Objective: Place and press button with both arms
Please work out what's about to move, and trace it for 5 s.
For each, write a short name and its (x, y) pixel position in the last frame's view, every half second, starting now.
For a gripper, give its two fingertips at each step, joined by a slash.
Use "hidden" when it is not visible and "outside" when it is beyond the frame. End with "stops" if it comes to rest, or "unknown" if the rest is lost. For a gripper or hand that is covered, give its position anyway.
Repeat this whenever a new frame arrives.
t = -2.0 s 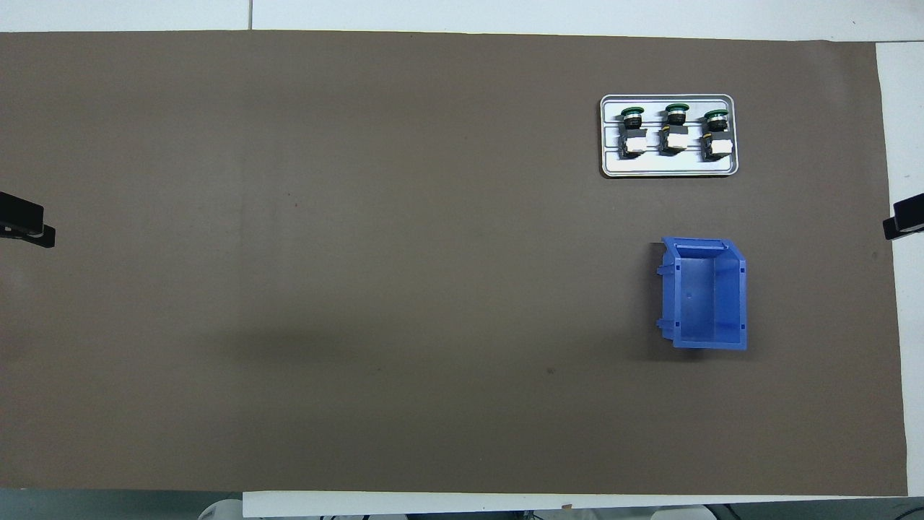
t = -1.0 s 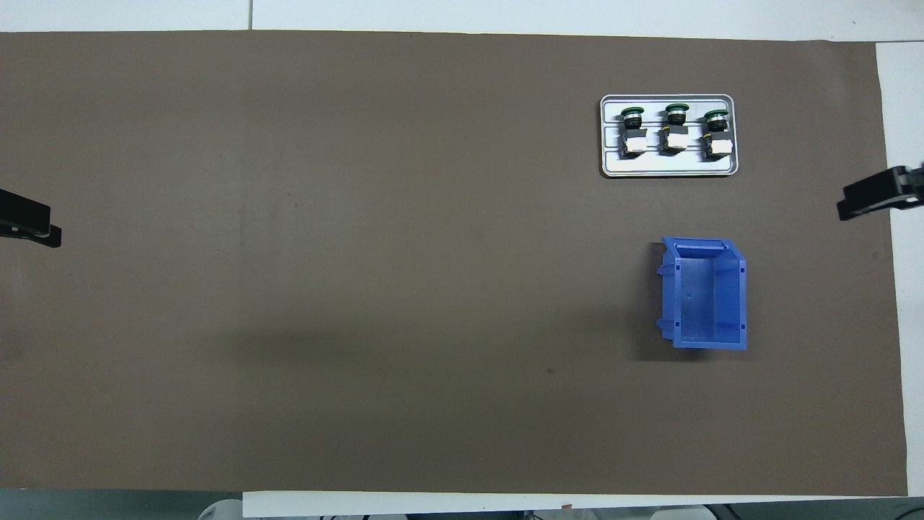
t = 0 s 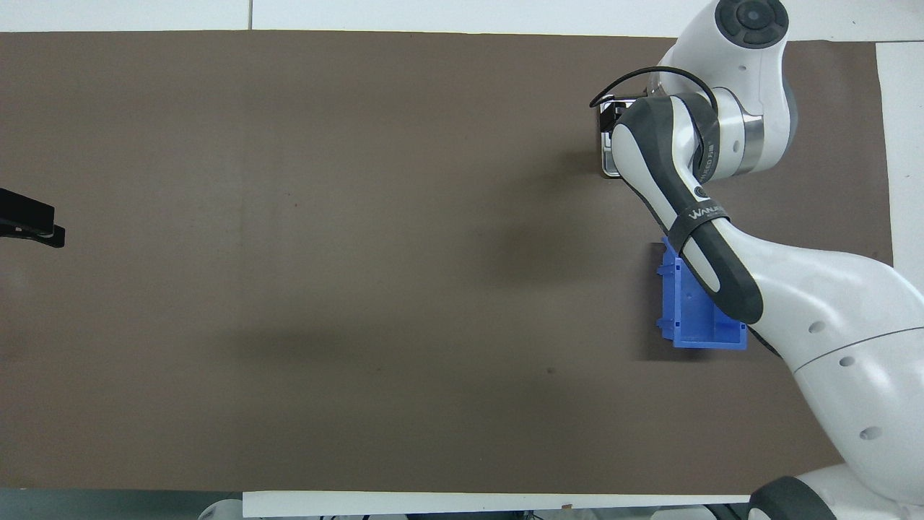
robot's right gripper: (665, 128)/(613, 130) (654, 130)/(609, 133) (649, 133)/(613, 136) (638, 135)/(616, 136) (573, 170)/(549, 166) (487, 236)/(467, 221) (453, 240)/(447, 217) (433, 269)/(431, 247) (422, 278)/(419, 257) (429, 280)/(412, 232) (522, 220)/(488, 164)

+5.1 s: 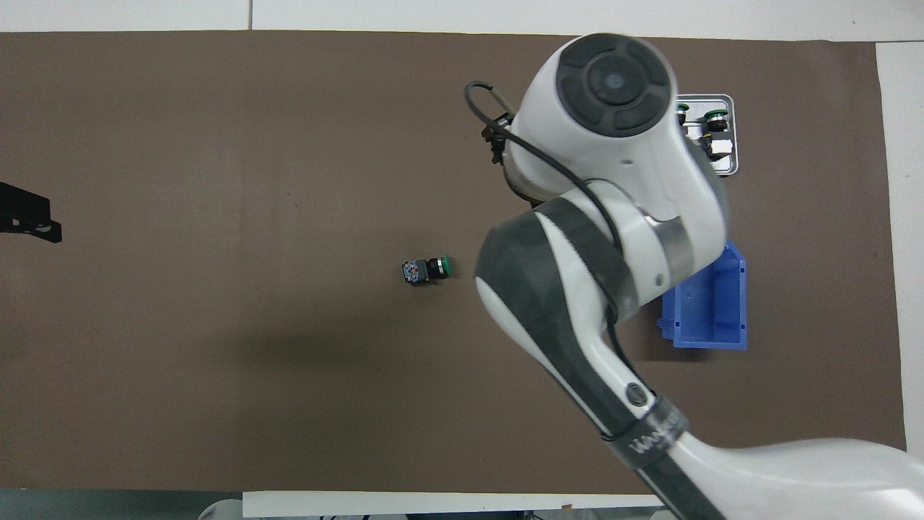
robot's left gripper: (49, 233)/outside (76, 230)/outside (182, 235)/(121, 290) (264, 231)/(230, 295) (327, 239)/(306, 301) (362, 232)/(349, 290) (378, 232)/(367, 291) (382, 241)/(380, 299) (412, 246)/(416, 300) (426, 241)/(434, 291) (428, 245)/(437, 293)
robot's right gripper: (547, 213)/(508, 158) (788, 201)/(712, 172) outside/(883, 225) outside/(871, 233) outside/(868, 238) stops

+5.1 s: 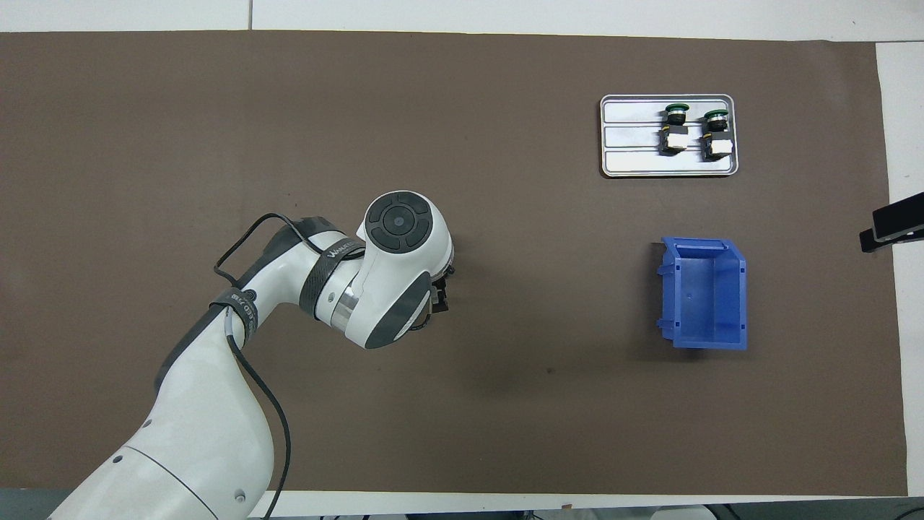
robot's left gripper: (428, 245)/(437, 292) (432, 257)/(436, 278) (432, 254)/(435, 271) (402, 231)/(406, 250) (399, 237)/(400, 256) (390, 241)/(389, 261) (396, 243)/(395, 263) (392, 239)/(394, 258) (395, 239)/(398, 258) stops

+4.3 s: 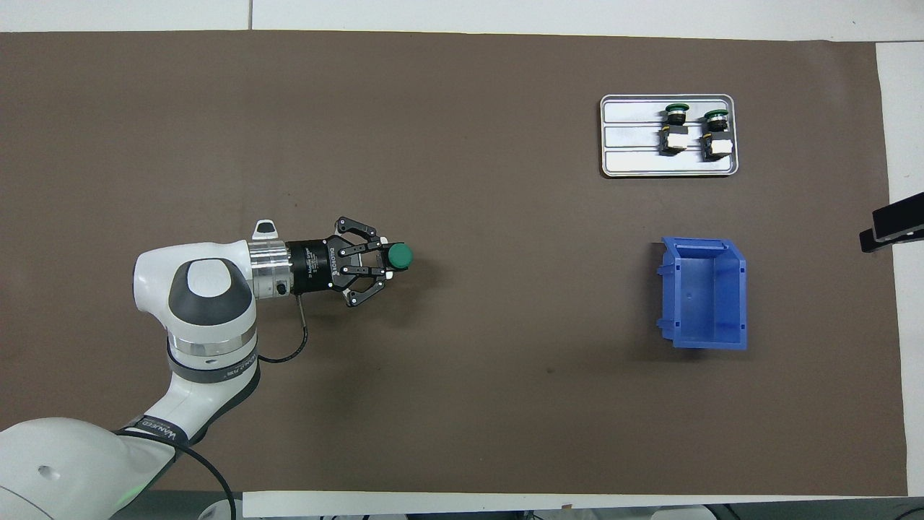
robot's left gripper: (398, 244)/(401, 262) (399, 245)/(402, 263) (403, 250)/(407, 268) (409, 254)/(412, 272) (408, 251)/(414, 279) (398, 240)/(408, 290) (384, 221)/(400, 273) (388, 221)/(403, 275) (388, 220)/(395, 275) (379, 234)/(366, 288) (359, 228)/(331, 277)

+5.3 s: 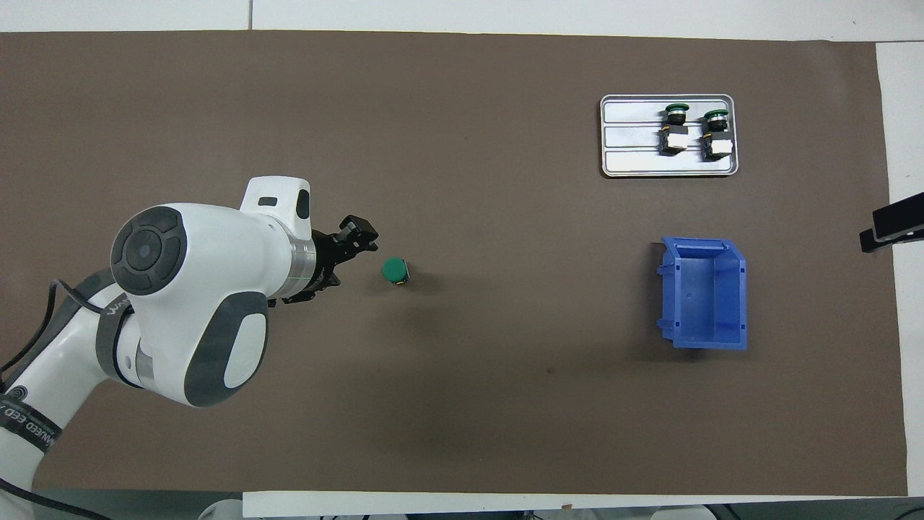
robot's left gripper: (369, 242)/(333, 276) (368, 265)/(365, 267) (382, 264)/(381, 264) (386, 259)/(385, 259) (387, 261)/(387, 261) (393, 267)/(392, 268) (393, 268)/(392, 268) (394, 268)/(394, 269) (376, 255)/(374, 256) (309, 224)/(272, 242) (185, 204)/(121, 231)

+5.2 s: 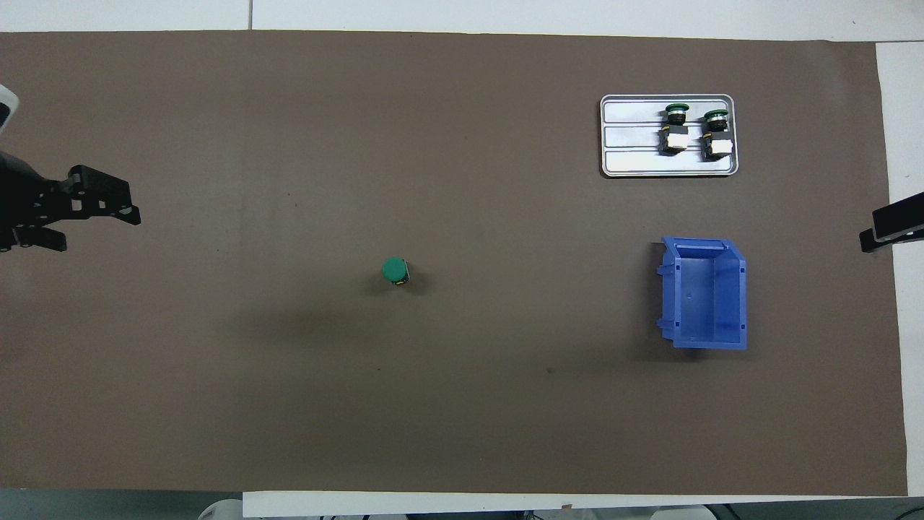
green-capped push button: (396, 270) (396, 270) (396, 270) hidden hidden hidden hidden hidden hidden (755, 261) (720, 265)
robot's left gripper: (130, 216)/(60, 241) (61, 244)/outside (46, 246)/outside (66, 247)/outside (68, 247)/outside (72, 244)/outside (82, 246)/(2, 258) (77, 245)/outside (77, 246)/outside (66, 235)/outside (60, 226)/outside
robot's right gripper: outside/(868, 242) outside/(862, 244) (663, 239)/(584, 242) (419, 251)/(350, 245) (404, 247)/(348, 250) (417, 254)/(366, 267) (417, 258)/(378, 271) (408, 264)/(390, 270) (487, 202)/(465, 205) (739, 251)/(715, 251) (733, 262)/(712, 263)

